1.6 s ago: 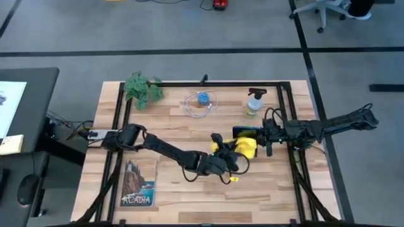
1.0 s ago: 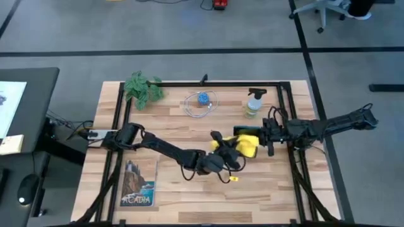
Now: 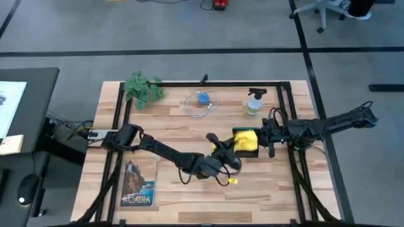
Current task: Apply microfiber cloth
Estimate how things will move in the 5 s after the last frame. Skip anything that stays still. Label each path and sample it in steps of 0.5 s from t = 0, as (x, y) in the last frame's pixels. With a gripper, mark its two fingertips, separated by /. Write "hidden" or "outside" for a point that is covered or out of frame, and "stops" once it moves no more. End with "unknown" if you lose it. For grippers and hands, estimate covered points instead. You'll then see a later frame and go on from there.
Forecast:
yellow microfiber cloth: (239, 141) (240, 145) (240, 149) (238, 151) (236, 147) (230, 146) (223, 149) (221, 147) (206, 139) (203, 144) (199, 149)
tablet with teal case: (246, 142) (246, 140) (246, 139) (247, 136) (244, 141) (244, 143) (250, 143) (245, 148) (244, 149) (239, 156) (231, 154)
left gripper: (234, 137)/(236, 141) (236, 140)/(238, 143) (237, 143)/(239, 146) (235, 145)/(237, 149) (233, 140)/(235, 143) (228, 139)/(230, 142) (227, 143)/(229, 146) (223, 139)/(226, 142) (204, 137)/(206, 140) (196, 141)/(199, 144) (192, 146)/(194, 149)
right gripper: (249, 137)/(249, 140) (249, 137)/(249, 140) (248, 137)/(248, 140) (248, 135)/(248, 138) (246, 137)/(246, 140) (247, 138)/(247, 142) (250, 139)/(250, 142) (246, 144)/(246, 147) (245, 145)/(246, 148) (238, 151)/(239, 154) (232, 150)/(233, 153)

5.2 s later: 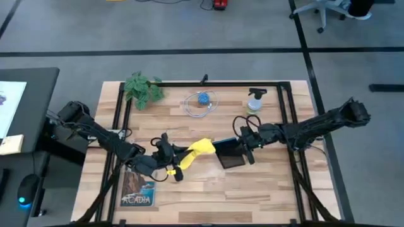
yellow microfiber cloth: (197, 151) (208, 156) (225, 147) (231, 153) (232, 148) (229, 151) (230, 148) (220, 146) (216, 146) stops
tablet with teal case: (229, 153) (228, 151) (227, 151) (232, 139) (230, 153) (232, 138) (230, 153) (224, 156) stops
left gripper: (190, 148)/(193, 151) (201, 153)/(203, 156) (221, 147)/(223, 151) (223, 151)/(225, 154) (223, 144)/(225, 148) (222, 149)/(223, 153) (222, 144)/(224, 147) (211, 144)/(213, 147) (207, 144)/(209, 147) stops
right gripper: (230, 149)/(231, 152) (229, 147)/(230, 150) (229, 147)/(230, 150) (233, 137)/(234, 141) (232, 148)/(234, 151) (232, 137)/(233, 141) (232, 147)/(233, 150) (226, 151)/(228, 154) (224, 152)/(226, 155) stops

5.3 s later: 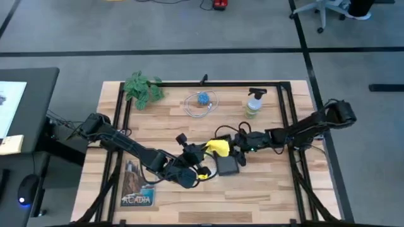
yellow microfiber cloth: (215, 148) (211, 152) (212, 151) (213, 151) (215, 150) (216, 150) (218, 148) (226, 143) (236, 144) (243, 152) (242, 160)
tablet with teal case: (225, 156) (225, 165) stops
left gripper: (206, 143)/(208, 147) (206, 143)/(208, 147) (206, 143)/(208, 147) (207, 145)/(209, 148) (209, 146)/(211, 150) (210, 147)/(212, 151) (208, 146)/(212, 153) (204, 144)/(209, 152) (201, 143)/(207, 151) (200, 143)/(206, 151) (196, 143)/(202, 151)
right gripper: (226, 151)/(228, 154) (223, 151)/(227, 160) (227, 143)/(228, 156) (221, 144)/(222, 155) (216, 145)/(215, 153) (212, 146)/(211, 152) (216, 144)/(215, 146) (231, 137)/(231, 139) (242, 136)/(241, 139) (244, 147)/(242, 149) (247, 154)/(246, 157)

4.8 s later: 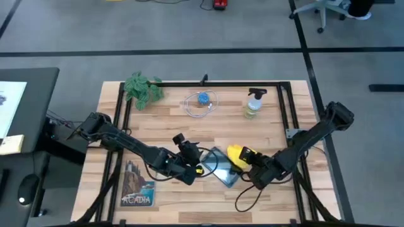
yellow microfiber cloth: (241, 156) (251, 161) (258, 153) (255, 146) (252, 146) (256, 148) (265, 154) (261, 152) stops
tablet with teal case: (223, 167) (223, 167) (223, 167) (223, 167) (223, 167) (223, 167) (223, 167) (223, 167) (223, 166) (227, 159) (230, 153)
left gripper: (199, 143)/(204, 151) (197, 151)/(202, 159) (200, 156)/(203, 164) (201, 155)/(204, 164) (200, 159)/(203, 168) (199, 167)/(202, 174) (206, 173)/(208, 179) (209, 161)/(212, 173) (209, 158)/(213, 171) (209, 158)/(213, 167) (210, 158)/(214, 164)
right gripper: (242, 153)/(241, 156) (256, 157)/(255, 160) (257, 147)/(257, 150) (254, 145)/(253, 148) (252, 149)/(251, 153) (247, 150)/(246, 157) (237, 152)/(235, 160) (229, 155)/(228, 163) (226, 155)/(225, 163) (227, 152)/(228, 160) (233, 146)/(234, 154)

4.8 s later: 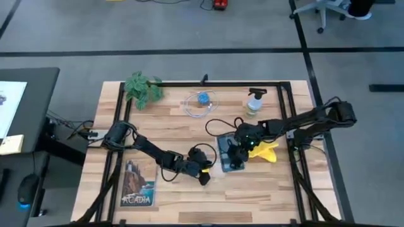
yellow microfiber cloth: (261, 150) (259, 150) (252, 147) (249, 146) (248, 146) (246, 145) (243, 144) (242, 144) stops
tablet with teal case: (230, 153) (230, 153) (227, 154) (226, 153) (225, 152) (224, 150) (221, 148) (221, 148) (220, 149) (218, 151) (216, 154)
left gripper: (210, 158)/(214, 165) (211, 158)/(215, 164) (212, 153)/(215, 157) (210, 153)/(212, 158) (206, 156)/(208, 161) (203, 157)/(205, 162) (203, 150)/(205, 156) (211, 143)/(213, 153) (217, 143)/(219, 153) (218, 146)/(219, 153) (218, 149)/(219, 153)
right gripper: (229, 150)/(230, 158) (239, 141)/(239, 148) (232, 141)/(234, 148) (228, 144)/(230, 150) (226, 148)/(228, 152) (224, 150)/(226, 153) (223, 148)/(223, 151) (222, 148)/(222, 151) (222, 148)/(222, 152) (224, 147)/(223, 153) (225, 147)/(223, 154)

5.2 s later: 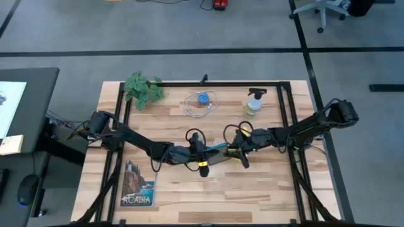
tablet with teal case: (215, 154) (203, 153) (196, 153) stops
left gripper: (218, 150)/(219, 153) (207, 148)/(208, 150) (199, 147)/(200, 149) stops
right gripper: (226, 146)/(223, 154) (229, 150)/(229, 159) (235, 151)/(237, 161) (243, 149)/(243, 159) (248, 147)/(245, 159) (250, 151)/(246, 162) (246, 156)/(244, 163) (233, 153)/(235, 160) (243, 152)/(243, 159) (244, 149)/(242, 157) (236, 146)/(235, 152)

